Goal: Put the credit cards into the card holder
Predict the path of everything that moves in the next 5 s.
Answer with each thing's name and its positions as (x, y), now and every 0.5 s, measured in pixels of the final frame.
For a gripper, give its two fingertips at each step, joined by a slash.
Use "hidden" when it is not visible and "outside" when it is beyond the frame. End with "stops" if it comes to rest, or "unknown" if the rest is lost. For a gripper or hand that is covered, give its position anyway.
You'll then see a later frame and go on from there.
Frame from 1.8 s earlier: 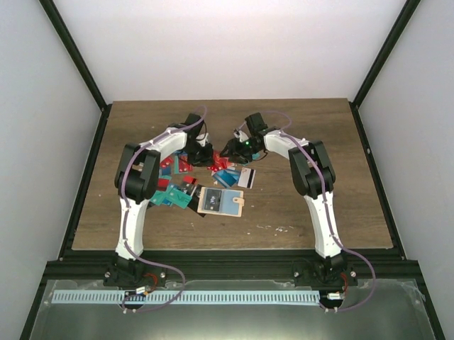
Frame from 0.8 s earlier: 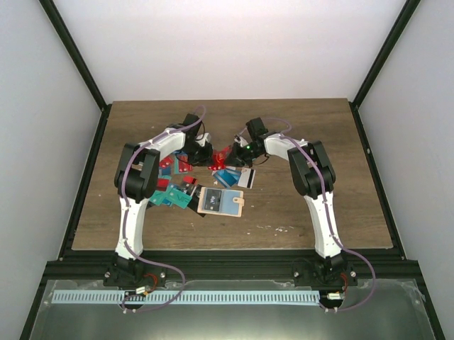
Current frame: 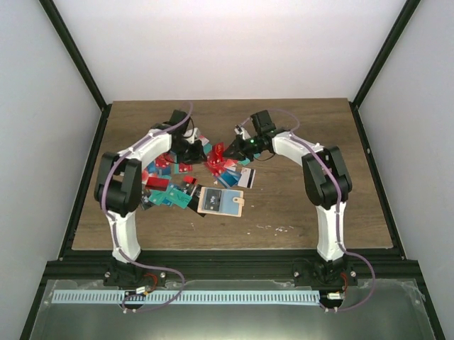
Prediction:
red credit card: (218, 152) (219, 147) (217, 148) (216, 149) (214, 150) (214, 168) (216, 189) (218, 194) (219, 195) (220, 197) (221, 198)
robot's left gripper: (201, 161)/(206, 160) (192, 158)/(200, 155) (196, 161)/(202, 158) (202, 156)/(204, 155) (208, 155)/(208, 155) (208, 170)/(208, 170) (213, 191)/(213, 191) (215, 194)/(215, 194) (216, 194)/(216, 194) stops
robot's right gripper: (223, 156)/(223, 156) (225, 154)/(225, 154) (228, 158)/(228, 158) (227, 157)/(227, 157) (221, 160)/(221, 160) (226, 171)/(230, 173) (240, 197)/(247, 198) (242, 204)/(248, 206) (242, 207)/(247, 208) (240, 209)/(245, 210) (239, 209)/(243, 211)

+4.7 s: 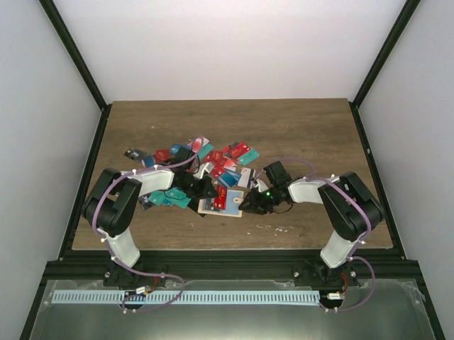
red credit card: (221, 198) (221, 198) (222, 199) (221, 201) (221, 202) (223, 202) (226, 203) stops
robot's left gripper: (218, 196)/(218, 196) (219, 197)/(219, 197) (219, 197)/(220, 197) (217, 200)/(217, 200) (216, 201)/(216, 201) (219, 200)/(220, 200) (223, 201)/(223, 201) (224, 203)/(230, 201) (210, 201)/(224, 198) (191, 198)/(208, 194) (193, 197)/(210, 193)
robot's right gripper: (239, 209)/(244, 211) (238, 209)/(243, 211) (238, 209)/(242, 211) (237, 209)/(241, 211) (236, 209)/(239, 211) (235, 209)/(239, 211) (236, 208)/(240, 210) (236, 207)/(240, 209) (240, 201)/(247, 203) (236, 196)/(248, 199) (225, 197)/(244, 192)

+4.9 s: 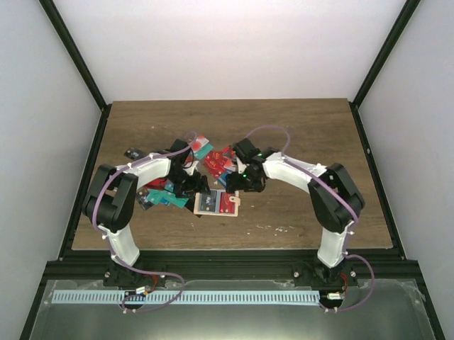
beige card holder: (216, 203) (216, 203) (216, 203) (219, 203) (222, 204) (226, 204) (230, 204) stops
robot's left gripper: (193, 197)/(210, 193) (194, 196)/(210, 193) (196, 195)/(211, 192) (198, 196)/(212, 193) (202, 197)/(214, 194) (209, 194)/(219, 190) (222, 193)/(232, 189) (226, 196)/(230, 194) (226, 204)/(228, 203) stops
robot's right gripper: (227, 192)/(245, 190) (228, 198)/(246, 190) (239, 194)/(248, 190) (246, 199)/(247, 199) (246, 199)/(247, 199) (244, 198)/(245, 198) (244, 198)/(245, 197) (247, 197)/(248, 196) (246, 196)/(247, 196) (235, 195)/(240, 195) (231, 197)/(236, 197)

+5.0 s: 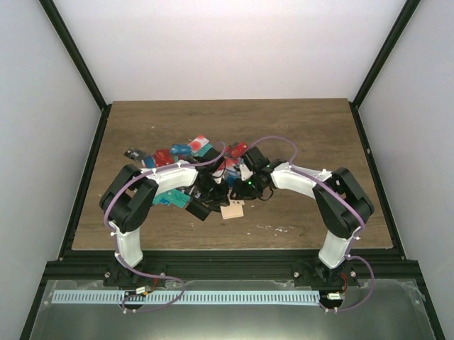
robot's left gripper: (227, 205)/(229, 204) (229, 202)/(231, 202) (230, 204)/(231, 203) (230, 204)/(232, 204) (231, 201)/(235, 200) (232, 197)/(236, 197) (234, 197)/(238, 196) (235, 199)/(239, 198) (238, 199)/(238, 199) (235, 199)/(236, 199) (232, 200)/(233, 200)
robot's right gripper: (231, 197)/(236, 197) (237, 194)/(241, 194) (239, 208)/(239, 208) (239, 211)/(239, 211) stops

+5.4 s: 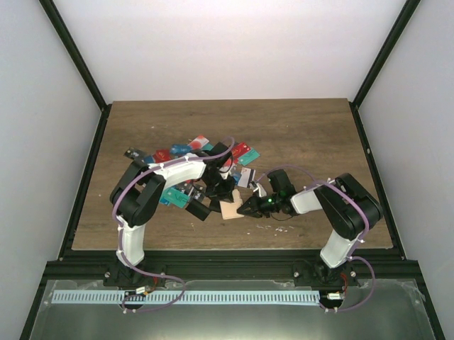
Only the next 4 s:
robot's left gripper: (231, 201)/(232, 201) (231, 202)/(232, 202) (232, 202)/(232, 202) (232, 201)/(233, 201) (219, 175)/(230, 175) (162, 146)/(184, 144) (129, 165)/(151, 161) (129, 159)/(151, 157) (128, 156)/(152, 154)
robot's right gripper: (239, 211)/(239, 211) (239, 211)/(239, 211) (239, 211)/(239, 211) (241, 207)/(241, 207) (236, 166)/(253, 167) (253, 142)/(278, 142) (289, 151)/(316, 154) (295, 164)/(322, 165) (296, 160)/(321, 158)

